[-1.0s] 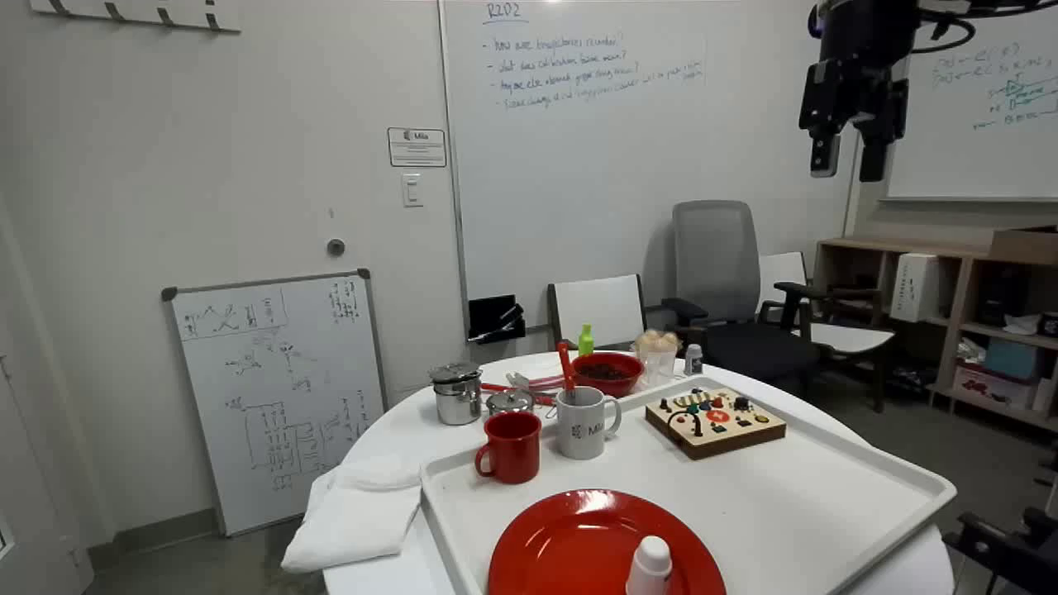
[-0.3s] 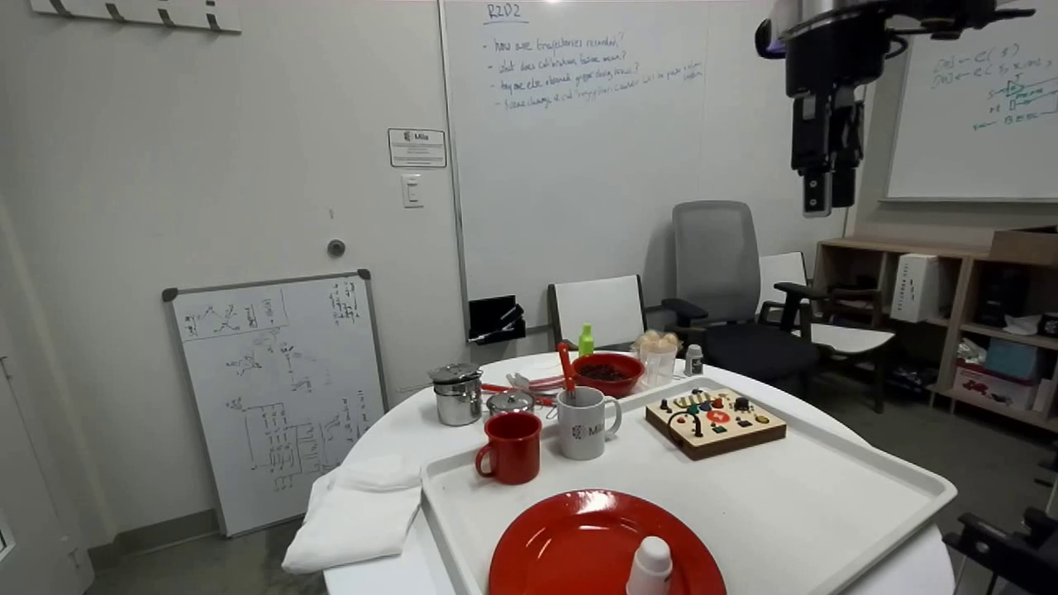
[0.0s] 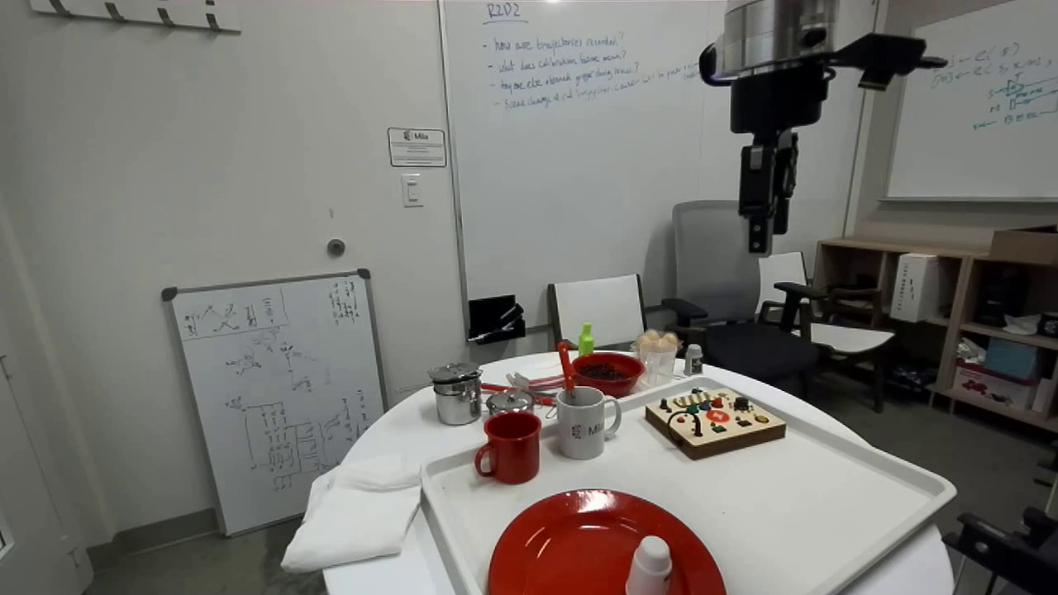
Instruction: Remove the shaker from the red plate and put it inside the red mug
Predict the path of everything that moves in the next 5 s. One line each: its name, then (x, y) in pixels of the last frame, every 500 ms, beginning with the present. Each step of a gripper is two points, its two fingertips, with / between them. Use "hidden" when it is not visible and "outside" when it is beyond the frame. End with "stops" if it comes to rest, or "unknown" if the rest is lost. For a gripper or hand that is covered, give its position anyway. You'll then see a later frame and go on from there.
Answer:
white shaker: (650, 572) (650, 572) (650, 572) (650, 572) (650, 572) (650, 572) (650, 572) (650, 572) (650, 572) (646, 573) (621, 538)
gripper: (773, 232)/(757, 255) (767, 246)/(751, 270) (690, 269)/(676, 299) (647, 367)/(633, 411) (644, 421)/(629, 471) (653, 433)/(638, 483) (676, 497)/(662, 551) (663, 530)/(652, 586) (653, 550)/outside (644, 562)/(638, 588) (626, 534)/(619, 558)

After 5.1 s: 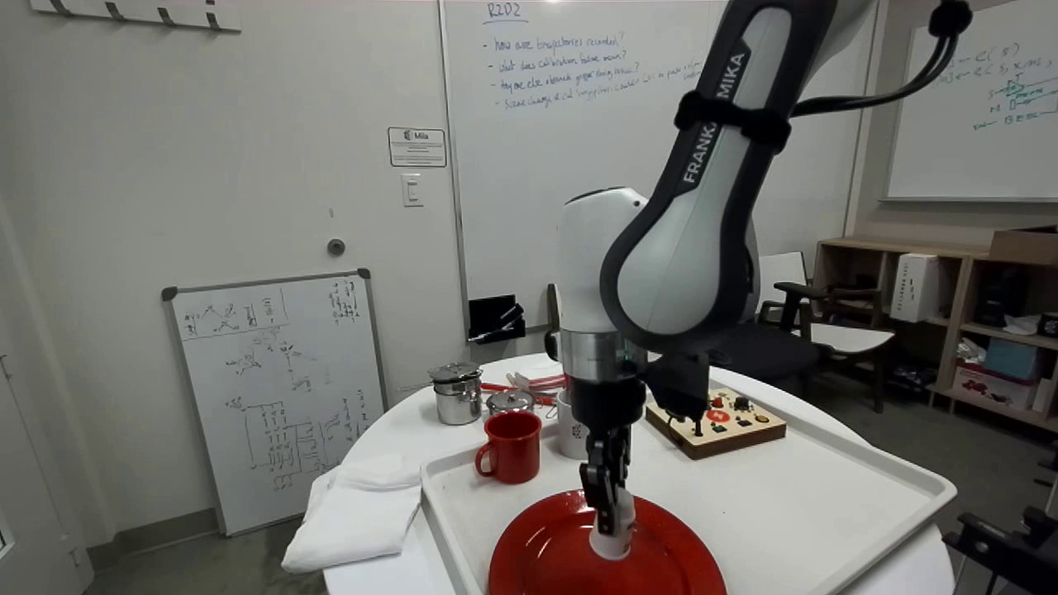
white shaker: (613, 526) (569, 435) (559, 416) (544, 423) (515, 412) (501, 404) (497, 408) (496, 407) (496, 410) (502, 424) (509, 444)
gripper: (614, 511)/(606, 534) (569, 421)/(559, 438) (561, 405)/(551, 421) (553, 418)/(542, 434) (516, 401)/(503, 414) (510, 396)/(493, 407) (506, 402)/(487, 411) (505, 399)/(486, 407) (504, 403)/(484, 412) (511, 411)/(490, 420) (523, 404)/(478, 423)

